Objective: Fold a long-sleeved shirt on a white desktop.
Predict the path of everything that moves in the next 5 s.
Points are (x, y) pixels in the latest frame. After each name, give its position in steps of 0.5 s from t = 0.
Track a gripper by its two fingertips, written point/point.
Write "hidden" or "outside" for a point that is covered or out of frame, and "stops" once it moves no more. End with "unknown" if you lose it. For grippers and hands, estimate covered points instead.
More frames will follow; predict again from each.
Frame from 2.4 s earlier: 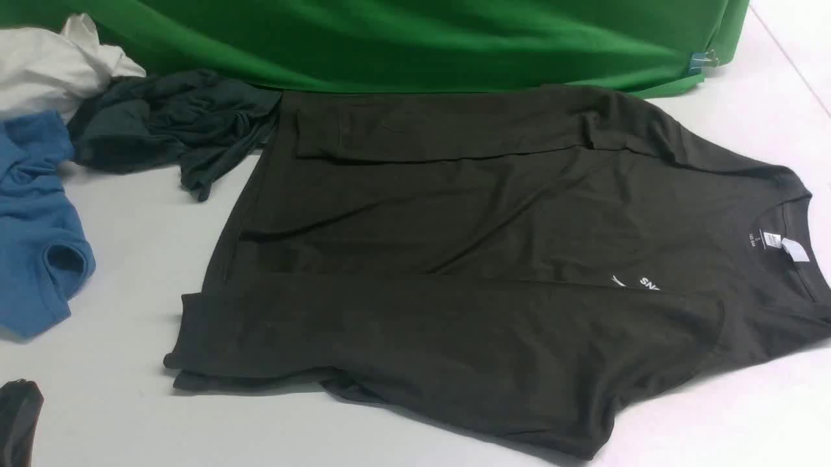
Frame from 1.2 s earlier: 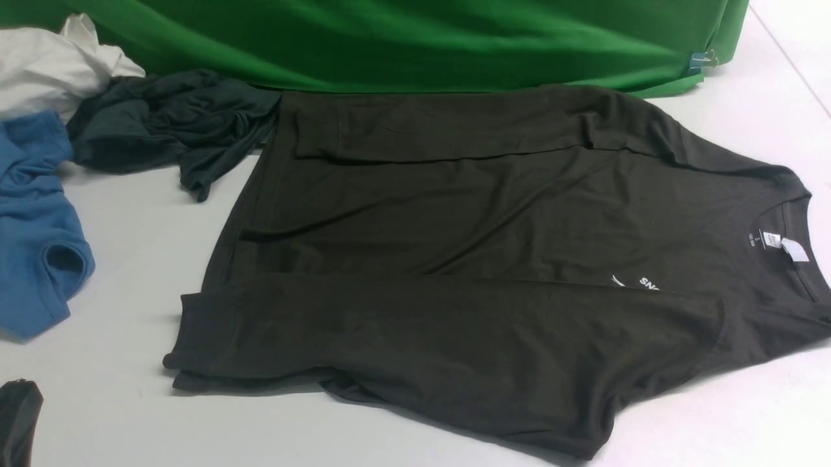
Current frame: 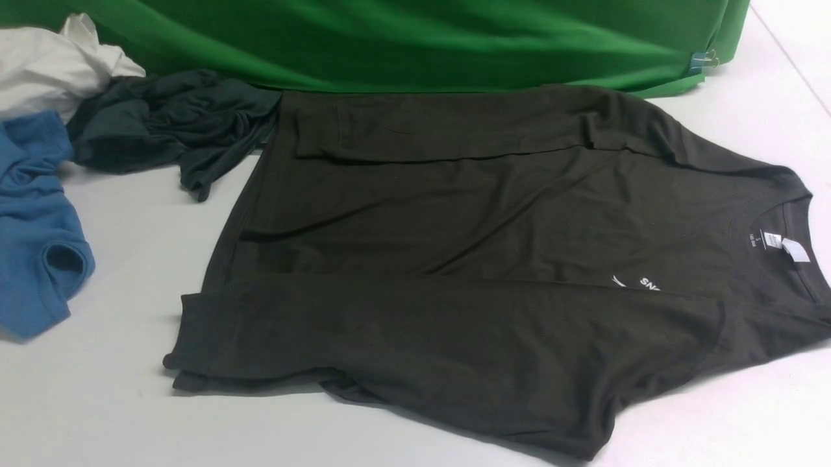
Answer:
robot's left gripper: outside outside (64, 171)/(70, 170) (192, 236)/(219, 247) (227, 274)/(264, 303) (248, 286)/(251, 288) (265, 155)/(268, 157) (260, 153)/(285, 163) (257, 138)/(312, 124) (301, 151)/(338, 136) (318, 138)/(329, 133)
robot's right gripper: outside outside outside (755, 219)/(784, 216) (743, 225)/(772, 220) (743, 223)/(772, 218) (743, 222)/(772, 217) (743, 197)/(772, 191) (691, 101)/(718, 93) (659, 104)/(685, 98) (658, 112)/(683, 106)

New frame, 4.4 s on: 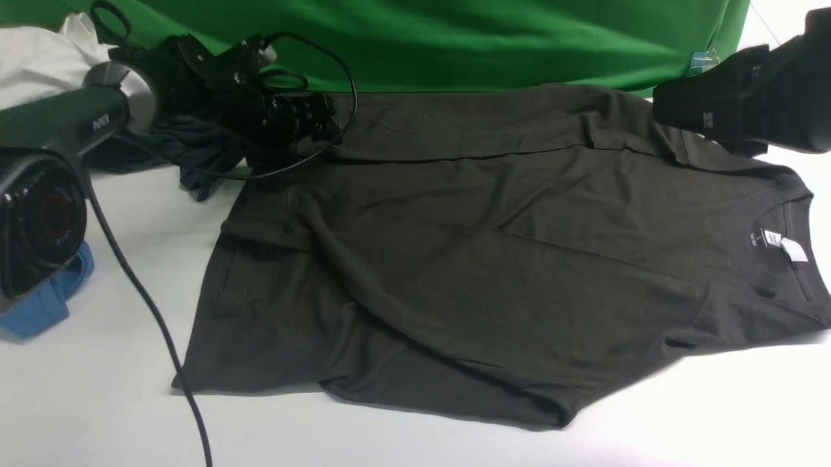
robot's left gripper: (299, 154)/(339, 138) (317, 143)/(331, 136) (322, 132)/(325, 131) (291, 146)/(317, 138) (305, 138)/(323, 132) (318, 140)/(320, 140) (307, 122)/(309, 122) (297, 149)/(325, 139) (312, 141)/(332, 133) (310, 136)/(314, 134) (279, 122)/(284, 121)
robot's right gripper: (660, 103)/(685, 97) (658, 112)/(683, 106) (657, 115)/(682, 109) (657, 119)/(682, 113) (656, 124)/(681, 119) (656, 126)/(681, 120) (656, 127)/(681, 121) (656, 123)/(681, 117) stops

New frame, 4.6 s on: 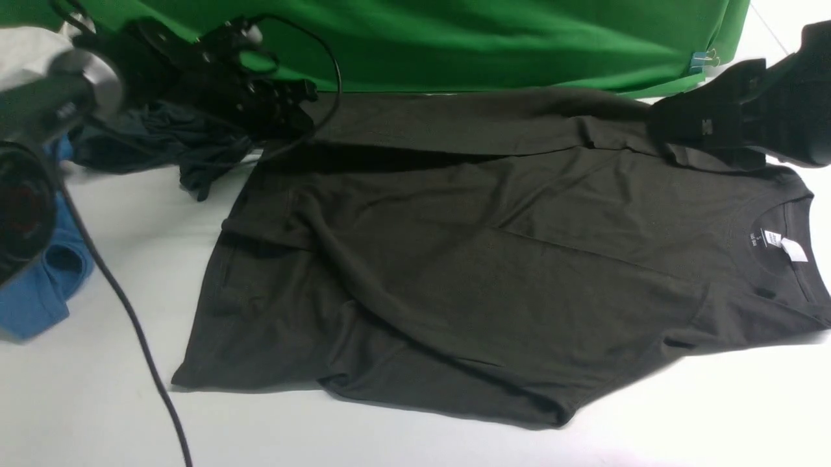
black long-sleeved shirt: (492, 250) (491, 252) (489, 254) (488, 256) (488, 256) (488, 256) (488, 256) (488, 256) (488, 256) (488, 257) (489, 274)
robot's left gripper: (304, 127)/(308, 126) (277, 138)/(281, 137) (265, 183)/(270, 183) (238, 205)/(270, 201) (159, 293)/(225, 283) (163, 379)/(221, 359) (210, 362)/(214, 361) (174, 348)/(177, 347) (172, 350)/(175, 349) (169, 348)/(172, 347) (143, 331)/(147, 331)
robot's right gripper: (656, 120)/(681, 116) (656, 124)/(681, 119) (654, 149)/(678, 144) (658, 149)/(683, 143) (670, 167)/(695, 158) (648, 191)/(671, 179) (626, 423)/(644, 379) (576, 424)/(586, 374) (553, 434)/(560, 380) (570, 415)/(571, 410) (597, 405)/(599, 399)

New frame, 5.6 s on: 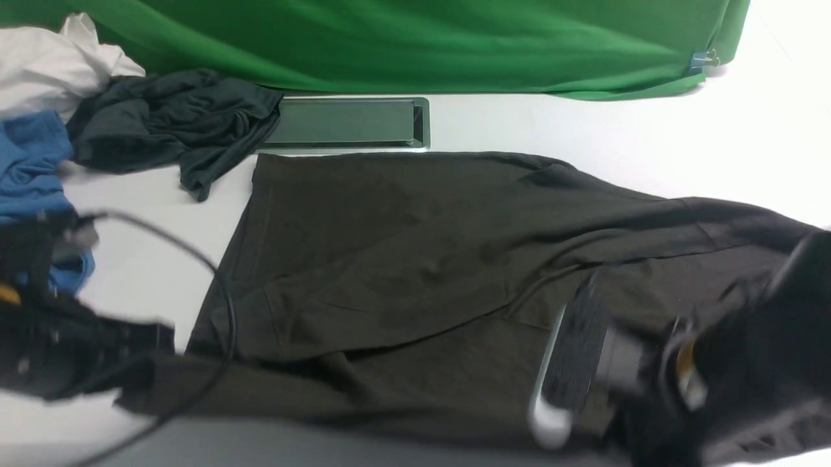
black long-sleeved shirt: (491, 309) (490, 254) (494, 226) (503, 233) (503, 233) (503, 233) (497, 236) (454, 247) (471, 235) (523, 239) (572, 265)
robot's left gripper: (136, 378)/(140, 377) (181, 169)/(184, 169) (255, 132)/(269, 128) (127, 80)/(196, 64) (176, 259)/(223, 210) (222, 246)/(262, 204) (234, 230)/(243, 221) (131, 179)/(142, 170) (254, 8)/(265, 0) (727, 289)/(742, 291) (669, 210)/(735, 230)
robot's right gripper: (612, 457)/(613, 452) (599, 195)/(601, 192) (541, 167)/(556, 151) (592, 45)/(650, 28) (637, 138)/(700, 133) (638, 162)/(699, 155) (674, 142)/(682, 141) (738, 55)/(741, 54) (736, 54)/(746, 53) (734, 82)/(751, 81) (753, 27)/(794, 24)

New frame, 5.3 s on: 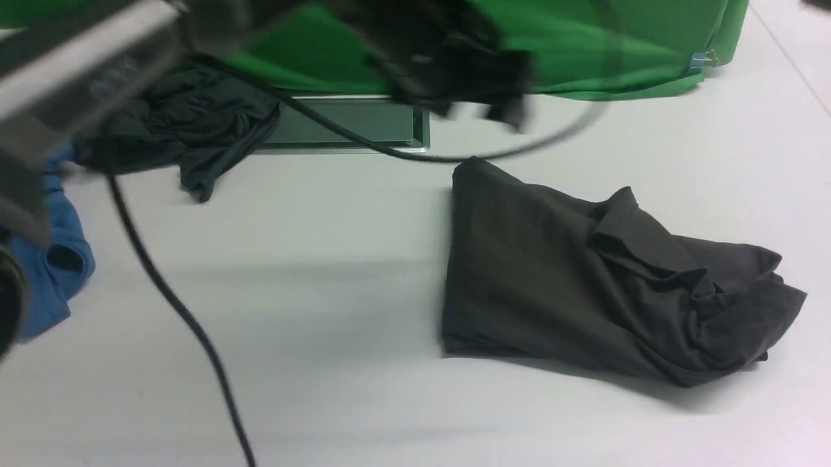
black long-sleeved shirt: (601, 280) (601, 280) (601, 280) (593, 273) (582, 278) (540, 277) (491, 274) (442, 273) (432, 272) stops
robot's left gripper: (460, 115)/(529, 128) (428, 254)/(484, 251) (460, 276)/(500, 271) (445, 269)/(452, 268) (440, 274)/(447, 273) (412, 263)/(419, 262) (323, 274)/(331, 273) (268, 289)/(309, 279) (124, 273)/(207, 269) (25, 269)/(75, 274) outside
robot's right gripper: outside (620, 205)/(673, 196) (591, 240)/(621, 232) (722, 193)/(725, 193) (735, 162)/(777, 158) (680, 324)/(723, 322) (750, 159)/(791, 162) (743, 128)/(745, 128) outside outside outside

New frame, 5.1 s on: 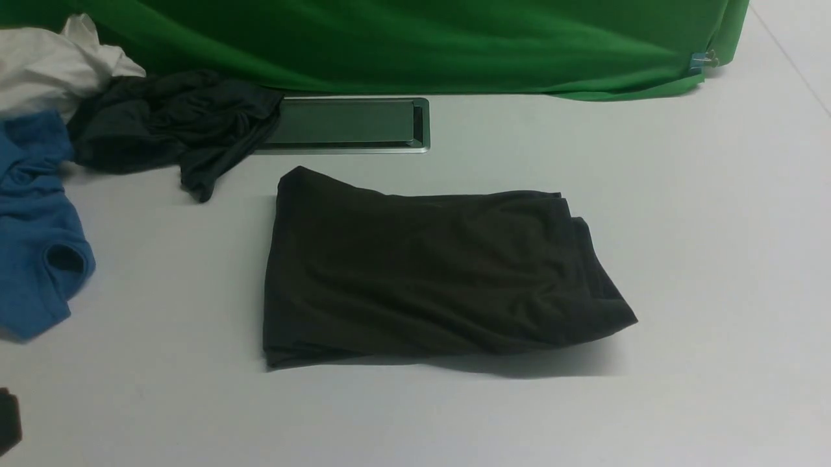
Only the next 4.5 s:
robot's left gripper: outside outside (40, 395)/(43, 395) stops

